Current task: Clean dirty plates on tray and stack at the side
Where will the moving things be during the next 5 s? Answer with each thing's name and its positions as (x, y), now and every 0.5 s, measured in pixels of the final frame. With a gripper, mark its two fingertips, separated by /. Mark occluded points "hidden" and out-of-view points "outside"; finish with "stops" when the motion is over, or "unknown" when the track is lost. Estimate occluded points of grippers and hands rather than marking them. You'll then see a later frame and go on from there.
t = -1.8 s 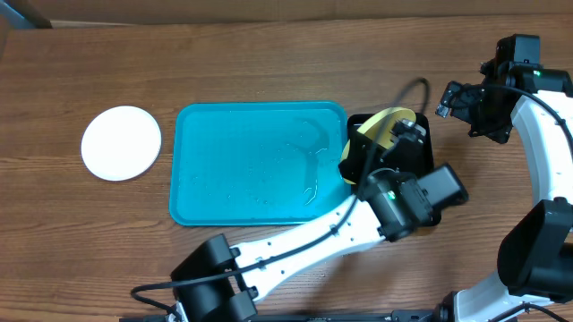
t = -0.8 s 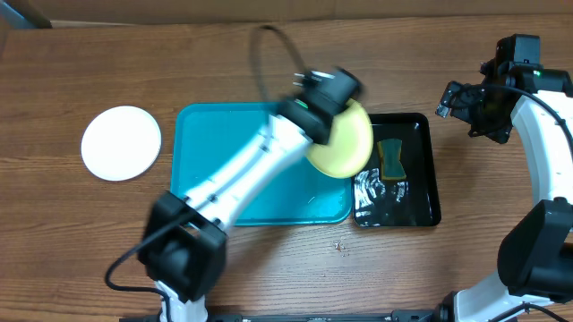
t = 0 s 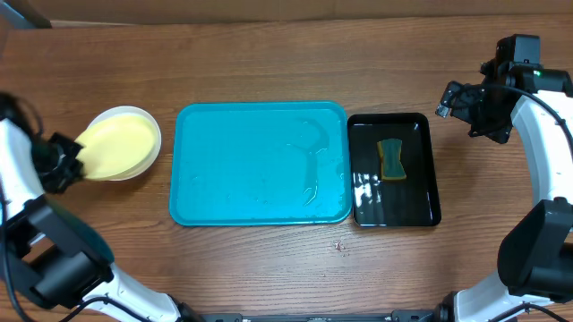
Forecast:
yellow plate: (115, 147) (103, 141) (120, 142) stops
robot's left gripper: (87, 174)/(87, 174) (75, 171)/(76, 170) (79, 180)/(98, 155) (127, 164)/(158, 136) (194, 146)/(232, 132) (209, 146)/(248, 135) stops
robot's right gripper: (439, 111)/(480, 129) (439, 111)/(480, 129) (439, 111)/(480, 129) (439, 111)/(480, 129) (439, 111)/(480, 129) (439, 111)/(480, 129) (438, 111)/(479, 128) (398, 101)/(449, 103) (490, 196)/(559, 178) (532, 234)/outside (454, 175)/(505, 166)

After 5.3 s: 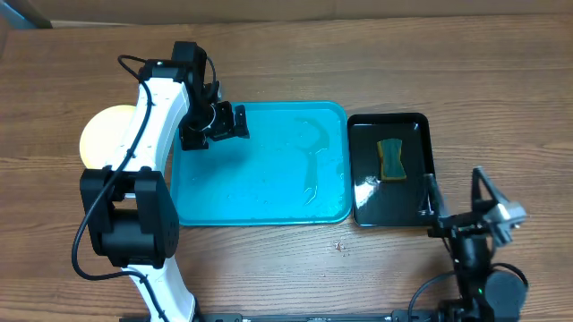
robot's left gripper: (209, 146)/(248, 135) (209, 146)/(248, 135) (209, 146)/(248, 135) (209, 146)/(248, 135) (209, 146)/(248, 135) (188, 120)/(234, 111) (145, 150)/(204, 151) (157, 186)/(211, 193) (133, 178)/(196, 196) (168, 181)/(215, 184) (174, 188)/(220, 190)
robot's right gripper: (428, 175)/(473, 169) (407, 187)/(455, 176) stops

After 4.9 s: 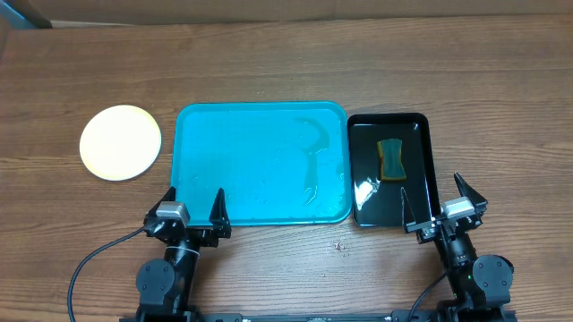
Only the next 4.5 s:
robot's left gripper: (175, 189)/(220, 190) (169, 187)/(217, 191) (161, 188)/(209, 189) stops

